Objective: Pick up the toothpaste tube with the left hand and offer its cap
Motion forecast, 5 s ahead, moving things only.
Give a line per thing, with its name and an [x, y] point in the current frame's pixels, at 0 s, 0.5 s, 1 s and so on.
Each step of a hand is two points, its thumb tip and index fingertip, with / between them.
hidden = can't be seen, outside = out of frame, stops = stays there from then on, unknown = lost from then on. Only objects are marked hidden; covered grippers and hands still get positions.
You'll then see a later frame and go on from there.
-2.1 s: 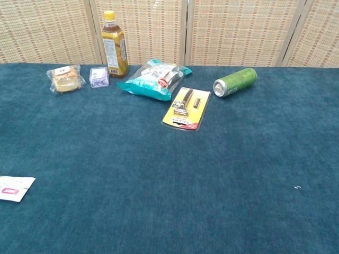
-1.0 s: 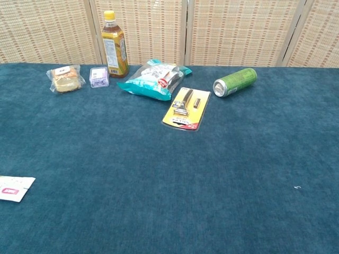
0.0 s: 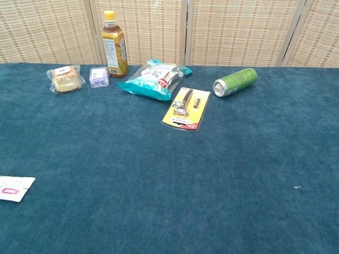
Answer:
white floral toothpaste tube: [10, 188] [14, 186] [28, 182] [52, 182] [53, 182] [53, 182] [51, 181] [38, 176] [23, 169] [20, 167] [25, 169]
left robot hand: outside outside [9, 166]/[33, 122] [47, 159]/[74, 112] [62, 164]/[90, 119] [67, 182]/[83, 166] [61, 184]/[73, 180] [40, 185]/[52, 178] [20, 160]/[31, 155] [19, 137]/[21, 136] [36, 136]/[35, 140]

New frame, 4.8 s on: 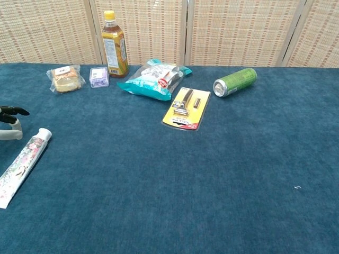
white floral toothpaste tube: [20, 167] [33, 171] [36, 172] [37, 173] [37, 172] [41, 154] [41, 151] [41, 151] [34, 155] stops
left robot hand: [22, 135]/[19, 136] [57, 138]/[59, 145] [48, 165]/[71, 143] [48, 179]/[85, 135] [43, 183]/[82, 136] [41, 161]/[74, 118] [47, 161]/[64, 131] [52, 158]/[58, 141] [37, 166]/[53, 146] [33, 166]/[49, 148] [36, 165]/[49, 148]

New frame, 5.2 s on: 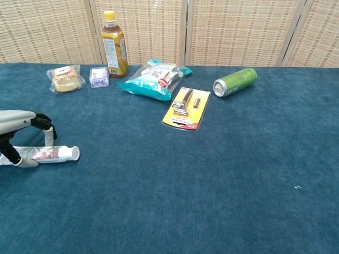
white floral toothpaste tube: [34, 155] [45, 140] [55, 110] [79, 86] [102, 73] [112, 73] [111, 74] [103, 71] [100, 66] [98, 63] [95, 59]
left robot hand: [38, 165]/[49, 148] [47, 149]/[55, 131] [59, 117]/[64, 99] [85, 94]/[90, 73] [106, 79]/[111, 59] [118, 79]/[121, 59] [120, 78]/[121, 59] [117, 74]/[119, 58] [115, 69]/[115, 55] [112, 67]/[113, 53] [110, 62]/[111, 49]
right robot hand: outside outside outside [313, 36]/[289, 3] [232, 59]/[201, 28] [196, 71]/[168, 42] [179, 79]/[154, 52] [180, 87]/[156, 62] [184, 92]/[159, 67] [186, 98]/[163, 73] [187, 103]/[165, 80]

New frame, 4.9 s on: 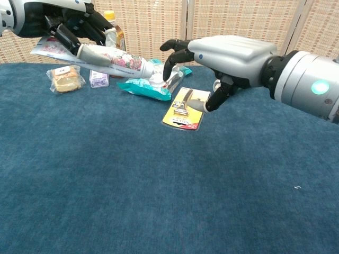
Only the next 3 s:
white floral toothpaste tube: [95, 59] [93, 58] [83, 81] [81, 110] [81, 129] [84, 141] [84, 141]
left robot hand: [111, 62]/[111, 49] [109, 62]/[109, 48] [97, 85]/[98, 71] [90, 111]/[90, 97] [85, 122]/[85, 111] [61, 96]/[77, 85] outside
right robot hand: [187, 103]/[165, 80] [184, 108]/[163, 84] [231, 64]/[207, 36] [287, 50]/[262, 18] [327, 47]/[302, 14] outside outside

